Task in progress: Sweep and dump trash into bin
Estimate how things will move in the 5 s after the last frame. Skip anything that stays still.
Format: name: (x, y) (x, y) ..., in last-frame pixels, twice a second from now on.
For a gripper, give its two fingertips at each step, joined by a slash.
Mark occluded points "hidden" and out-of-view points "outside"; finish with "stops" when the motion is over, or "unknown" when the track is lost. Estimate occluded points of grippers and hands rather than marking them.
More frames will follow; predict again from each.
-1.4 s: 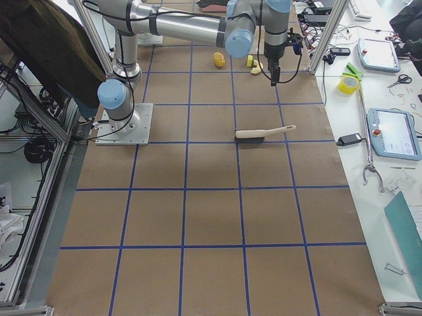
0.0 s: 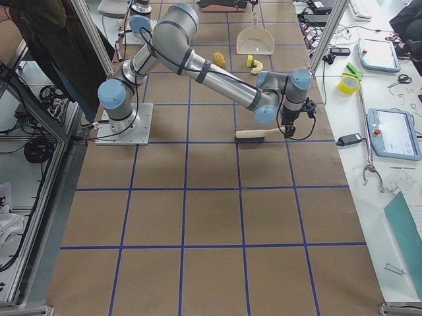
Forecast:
beige hand brush with black bristles: (259, 134) (259, 134) (259, 134) (260, 135) (261, 133) (263, 121) (261, 106) (259, 90) (258, 79) (258, 70) (258, 62)
robot's left gripper: (238, 12)/(252, 12) (248, 16)/(262, 16) (250, 21)/(264, 21) (250, 23)/(262, 23) (254, 22)/(259, 22) (254, 17)/(258, 17) (254, 21)/(258, 21) stops
robot's right gripper: (283, 125)/(286, 138) (281, 125)/(284, 137) (281, 127)/(285, 138) (283, 129)/(285, 135) (285, 127)/(287, 132) (289, 116)/(289, 121) (285, 94)/(285, 98) (282, 84)/(282, 88) (280, 79)/(280, 82) (282, 72)/(281, 75) (280, 62)/(279, 66)

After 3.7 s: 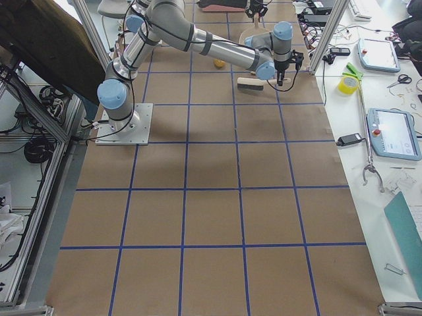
beige hand brush with black bristles: (258, 84) (258, 75) (258, 66) (257, 59) (256, 54) (254, 48) (251, 43) (249, 44) (238, 51) (224, 59) (218, 66)
beige dustpan: (256, 38) (256, 39) (255, 40) (255, 40) (255, 40) (255, 40) (255, 41) (255, 41) (250, 40) (245, 38) (236, 37)
pale yellow curved peel: (257, 66) hidden hidden hidden (266, 51) (266, 50) (265, 48) (264, 49) (259, 49) (252, 48) hidden
robot's left gripper: (253, 23)/(258, 22) (253, 23)/(258, 22) (253, 23)/(258, 22) (253, 23)/(258, 22) (253, 23)/(257, 23) (253, 23)/(257, 23) (253, 22)/(258, 22) (252, 23)/(257, 22) (251, 21)/(256, 20) (242, 21)/(247, 21) (232, 19)/(236, 19)
robot's right gripper: (281, 82)/(280, 85) (280, 76)/(279, 80) (282, 67)/(281, 71) (278, 58)/(277, 62) (276, 52)/(275, 56) (274, 45)/(273, 49) (270, 41)/(269, 44) (271, 42)/(270, 46) (267, 52)/(266, 55) (250, 63)/(248, 67) (238, 73)/(235, 76)

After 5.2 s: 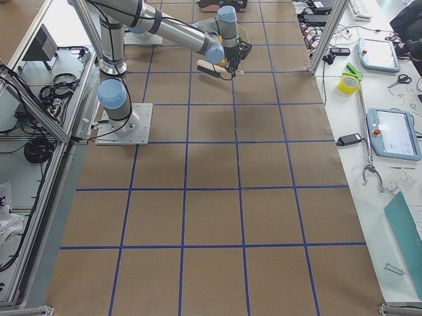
beige hand brush with black bristles: (215, 69) (216, 68) (218, 67) (222, 62) (226, 57) (229, 52) (233, 47) (231, 48) (229, 49) (238, 71) (248, 92)
orange potato-shaped lump: (219, 60) (219, 60) (219, 60) (220, 54) (222, 48) (226, 43) (230, 39) (230, 39) (228, 39) (231, 36) (234, 33)
pale yellow curved peel: hidden hidden hidden hidden hidden hidden (237, 43) (238, 42) (238, 42) (241, 39) (244, 36)
robot's right gripper: (236, 73)/(234, 76) (236, 72)/(234, 75) (239, 70)/(237, 73) (241, 65)/(239, 68) (248, 59)/(246, 62) (253, 52)/(252, 55) (254, 46)/(252, 50) (253, 47)/(252, 51) (252, 50)/(250, 53) (261, 61)/(260, 65) (275, 89)/(275, 93)

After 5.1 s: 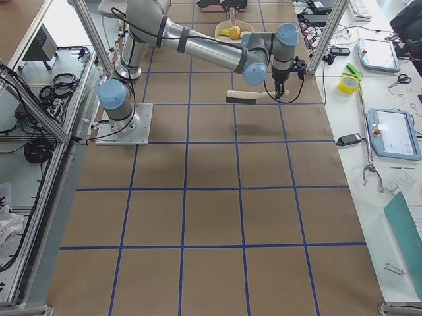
beige hand brush with black bristles: (250, 97) (256, 111) (263, 124) (265, 131) stops
robot's left gripper: (230, 18)/(235, 17) outside outside outside outside outside outside outside outside outside outside
robot's right gripper: (277, 95)/(278, 100) (289, 116)/(290, 121) (294, 122)/(295, 126) (291, 126)/(292, 131) (290, 127)/(291, 131) (289, 127)/(290, 132) (288, 128)/(290, 133) (288, 124)/(290, 135) (287, 118)/(289, 129) (276, 93)/(278, 104) (262, 64)/(265, 75)

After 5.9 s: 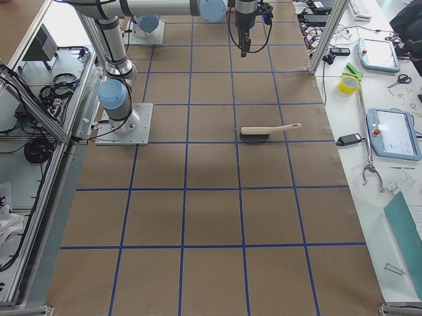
beige dustpan: hidden hidden hidden (255, 28) (254, 32) (253, 36) stops
robot's left gripper: outside outside outside (250, 10)/(255, 10) (251, 17)/(256, 17) (250, 20)/(255, 20) (251, 21)/(256, 21) (251, 22)/(256, 21) (251, 22)/(255, 22) (249, 20)/(257, 20) (249, 13)/(261, 12)
robot's right gripper: (241, 47)/(243, 57) (239, 46)/(241, 53) (236, 41)/(240, 55) (234, 43)/(238, 56) (234, 43)/(237, 56) (233, 43)/(237, 57) stops

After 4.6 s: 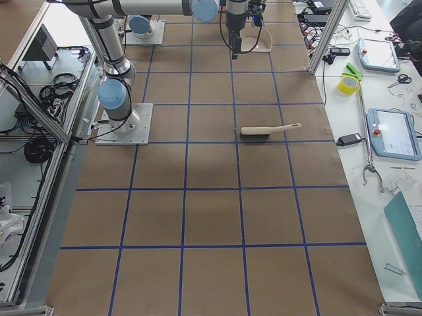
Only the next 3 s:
robot's left gripper: (249, 20)/(257, 19) (249, 11)/(261, 11) outside outside/(252, 1) outside outside outside

